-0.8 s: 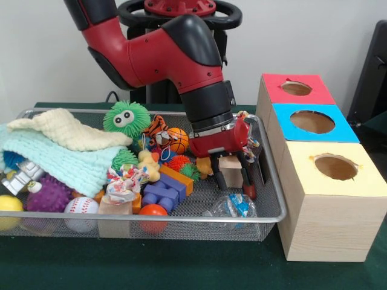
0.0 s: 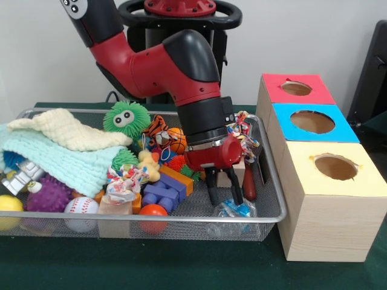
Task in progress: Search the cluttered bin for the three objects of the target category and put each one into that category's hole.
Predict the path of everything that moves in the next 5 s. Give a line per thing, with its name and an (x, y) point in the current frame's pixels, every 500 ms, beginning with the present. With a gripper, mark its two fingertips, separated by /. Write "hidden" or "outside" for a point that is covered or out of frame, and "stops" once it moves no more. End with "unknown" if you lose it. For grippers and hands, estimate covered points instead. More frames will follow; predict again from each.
gripper: (235, 203)/(218, 203) (229, 206)/(213, 206) (221, 210)/(206, 210) (233, 202)/(217, 205) (248, 192)/(231, 196) (255, 191)/(237, 194) (250, 192)/(232, 195) (237, 195)/(221, 198) (240, 199)/(223, 200) (248, 200)/(231, 201) (248, 201)/(231, 201)

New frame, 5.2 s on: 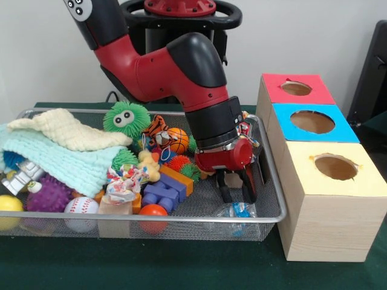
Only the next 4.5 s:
clear plastic bottle with blue label: (233, 219) (205, 214) (193, 216) (191, 216) (181, 217) (184, 217) (181, 216) (178, 213) (179, 212) (183, 217)
smooth orange ball: (153, 219) (153, 219) (153, 219) (153, 219) (145, 219) (146, 220) (144, 220) stops
gripper: (247, 201)/(230, 201) (235, 206)/(219, 206) (226, 211)/(211, 211) (226, 211)/(212, 212) (220, 225)/(208, 224) (224, 228)/(215, 224) (209, 226)/(203, 221) (201, 215)/(198, 211) (198, 201)/(197, 198) (193, 199)/(192, 196)

